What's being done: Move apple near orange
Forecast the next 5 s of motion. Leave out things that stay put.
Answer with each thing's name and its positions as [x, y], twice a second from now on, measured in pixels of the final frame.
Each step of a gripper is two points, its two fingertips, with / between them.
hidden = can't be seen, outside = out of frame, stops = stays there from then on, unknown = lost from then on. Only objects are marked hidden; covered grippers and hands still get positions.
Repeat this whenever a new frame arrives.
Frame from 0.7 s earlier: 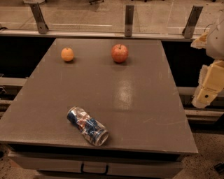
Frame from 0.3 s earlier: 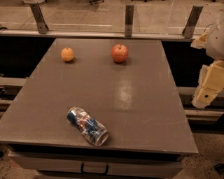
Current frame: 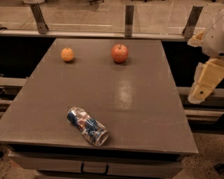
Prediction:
red apple: [120, 53] [120, 53] [120, 53] [120, 53] [120, 53] [120, 53] [120, 53] [119, 53] [117, 53] [115, 54] [108, 57]
robot gripper: [194, 100]/[189, 43] [171, 87]/[171, 41] [153, 77]/[157, 39] [136, 69]/[144, 37] [119, 62]/[132, 36] [118, 60]/[126, 42] [117, 59]/[121, 48] [116, 59]/[120, 48] [116, 58]/[119, 47] [114, 60]/[117, 48] [107, 64]/[110, 51]

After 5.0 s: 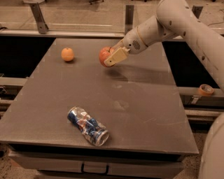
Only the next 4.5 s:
red apple: [108, 57] [98, 58] [93, 57] [89, 55] [85, 55] [82, 56] stops
robot gripper: [107, 64]/[110, 51] [97, 65]/[100, 51] [92, 65]/[94, 50] [88, 62]/[90, 49] [84, 62]/[86, 49] [81, 64]/[84, 49] [80, 67]/[86, 48] [84, 67]/[95, 40] [95, 62]/[107, 35] [113, 54]/[126, 25]

